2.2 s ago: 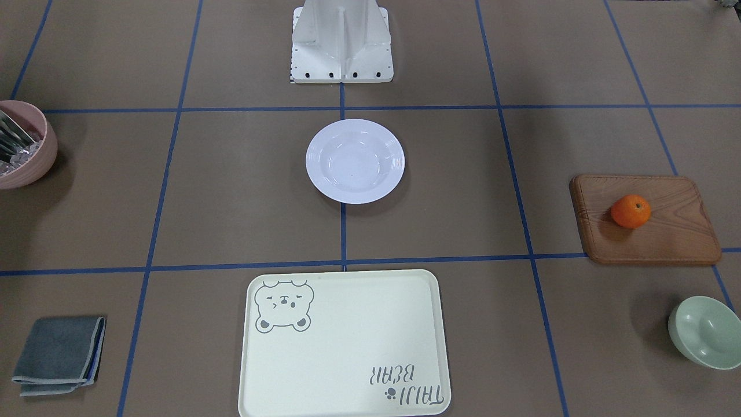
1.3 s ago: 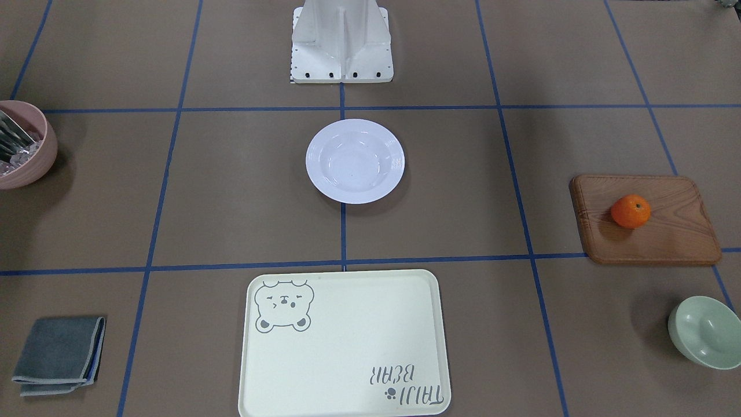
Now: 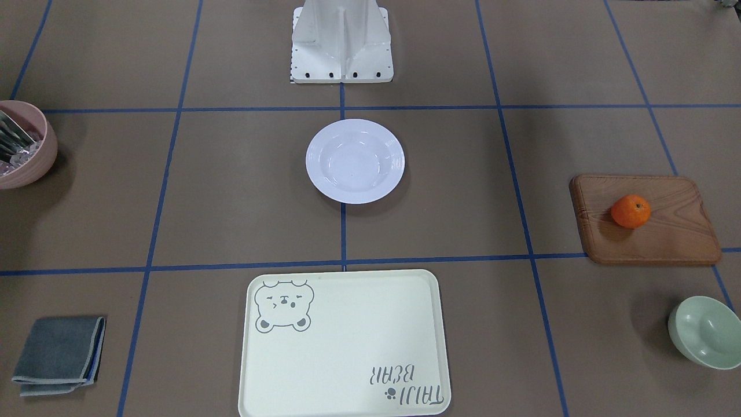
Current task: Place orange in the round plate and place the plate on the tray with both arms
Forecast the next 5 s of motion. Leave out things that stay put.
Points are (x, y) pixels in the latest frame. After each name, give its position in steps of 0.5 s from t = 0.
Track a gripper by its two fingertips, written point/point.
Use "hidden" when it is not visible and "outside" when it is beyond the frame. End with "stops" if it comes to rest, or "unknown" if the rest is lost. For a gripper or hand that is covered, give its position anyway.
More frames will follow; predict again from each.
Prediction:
robot's left gripper: outside outside outside outside outside outside/(702, 169) (695, 189)/(653, 190) (663, 208)/(622, 209) (661, 212)/(621, 213) (658, 215)/(618, 215) (654, 218)/(615, 218)

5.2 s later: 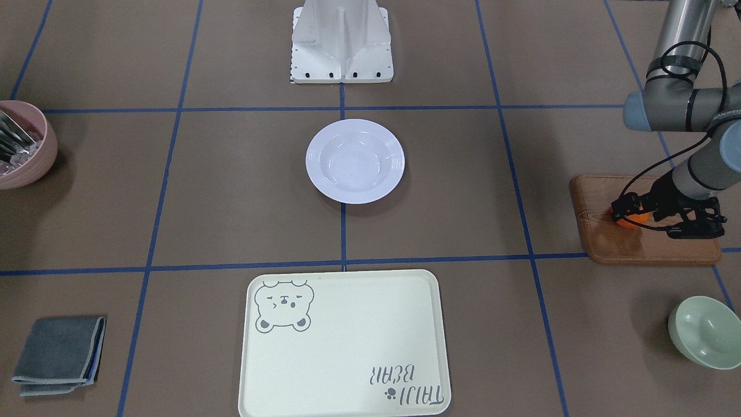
orange: (631, 212) (631, 212) (631, 211) (622, 205) (579, 206) (536, 207) (439, 182) (370, 164) (364, 161) stops
robot's left gripper: (653, 218)/(614, 217) (652, 216)/(613, 215) (647, 212)/(610, 211) (642, 202)/(612, 200) (630, 197)/(599, 196) (550, 204)/(517, 206) (443, 176)/(410, 179) (376, 157)/(344, 158) (368, 150)/(339, 151) (368, 153)/(339, 154) (385, 162)/(354, 164)

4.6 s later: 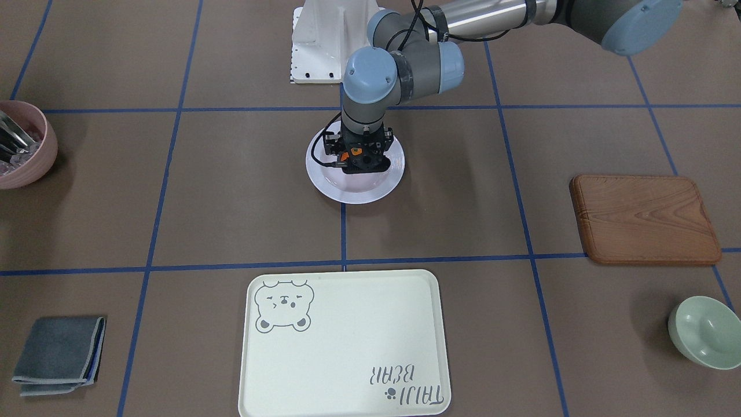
robot's left gripper: (370, 155)/(341, 156) (390, 159)/(353, 162) (414, 142)/(374, 143) (472, 160)/(429, 162) (527, 177)/(482, 181) (543, 189)/(498, 195) (555, 195)/(509, 201) (561, 198)/(515, 205) stops
robot's right gripper: outside outside outside (79, 172)/(39, 185) (186, 181)/(150, 192) (275, 170)/(240, 181) (307, 162)/(276, 174) (316, 164)/(289, 178) (329, 159)/(302, 173) stops

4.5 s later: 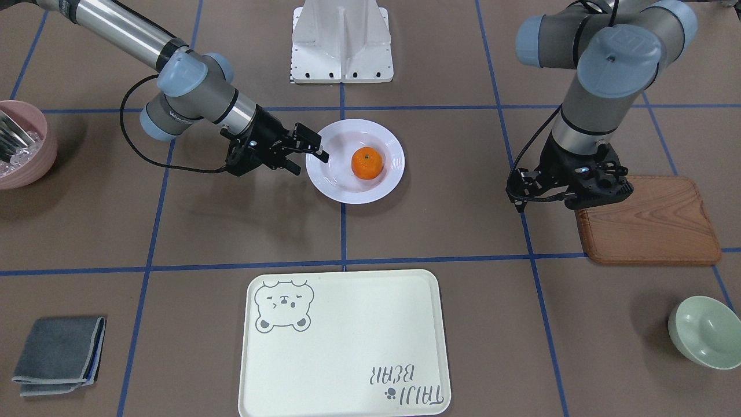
orange: (367, 163) (367, 163) (367, 163) (368, 163) (370, 163) (372, 163) (374, 163) (388, 164) (387, 192) (380, 228) (374, 264)
white round plate: (355, 161) (355, 161) (355, 161) (356, 161) (358, 160) (360, 160) (362, 160) (375, 160) (373, 185) (365, 219) (358, 253)
robot's left gripper: (565, 200)/(519, 208) (565, 201)/(519, 208) (566, 202)/(520, 210) (567, 202)/(521, 210) (568, 202)/(522, 211) (567, 202)/(522, 211) (568, 202)/(522, 211) (570, 203)/(524, 211) (575, 204)/(529, 213) (600, 208)/(551, 216) (619, 211)/(568, 219)
robot's right gripper: (328, 161)/(302, 173) (330, 163)/(303, 174) (336, 161)/(309, 172) (345, 155)/(319, 166) (350, 152)/(324, 163) (350, 153)/(324, 164) (355, 154)/(332, 163) (353, 158)/(347, 160) (357, 157)/(354, 159) (344, 180)/(341, 182) (328, 237)/(324, 237)

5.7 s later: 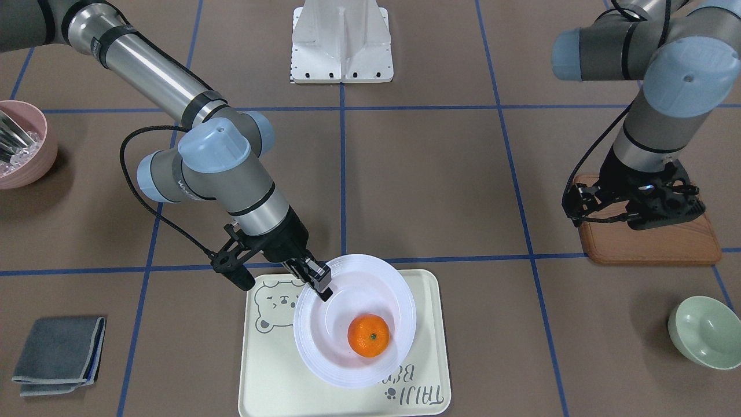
orange: (368, 335) (370, 341) (372, 347) (373, 352) (367, 355) (361, 358) stops
white round plate: (354, 321) (356, 327) (358, 333) (359, 338) (354, 342) (348, 346) stops
robot's left gripper: (627, 213)/(576, 222) (627, 216)/(577, 224) (627, 218)/(577, 226) (627, 218)/(577, 226) (627, 218)/(577, 226) (626, 218)/(576, 227) (627, 218)/(576, 227) (632, 216)/(581, 224) (671, 203)/(619, 206) outside/(717, 174) outside
robot's right gripper: (328, 297)/(324, 295) (334, 313)/(331, 311) (334, 312)/(331, 311) (331, 317)/(328, 316) (327, 322)/(324, 320) (323, 327)/(315, 322) (304, 315)/(271, 303) (230, 289)/(187, 279) (63, 254)/(7, 255) outside outside

